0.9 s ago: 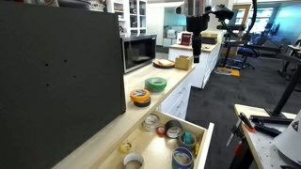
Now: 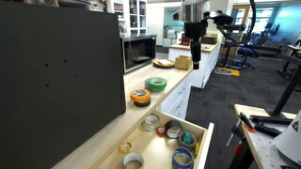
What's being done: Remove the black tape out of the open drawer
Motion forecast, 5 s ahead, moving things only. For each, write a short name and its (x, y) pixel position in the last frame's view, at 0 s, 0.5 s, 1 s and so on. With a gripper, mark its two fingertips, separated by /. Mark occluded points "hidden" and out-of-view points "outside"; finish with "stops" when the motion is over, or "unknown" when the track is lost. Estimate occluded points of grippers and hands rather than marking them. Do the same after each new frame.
gripper: (194, 59)/(195, 68) (186, 74)/(189, 84) (178, 87)/(183, 97) (179, 90)/(184, 101) (177, 92)/(182, 103) (174, 102)/(179, 113) (173, 108)/(179, 119) (171, 113)/(177, 123) (171, 117)/(177, 127) (173, 119)/(179, 130) (173, 119)/(180, 129)

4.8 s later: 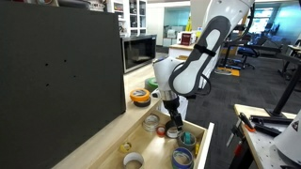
black tape roll: (173, 129) (172, 130) (173, 129) (172, 126) (169, 121) (165, 104) (158, 86) (147, 77) (140, 82) (141, 87) (142, 88)
gripper: (173, 119)/(179, 129) (173, 121)/(180, 131) (174, 124)/(179, 131) (175, 129)/(176, 131) (173, 127)/(174, 129) (170, 111)/(171, 113) (163, 90)/(164, 92) (151, 84)/(152, 85) (142, 89)/(143, 90) (143, 91)/(145, 94) (141, 87)/(145, 94)

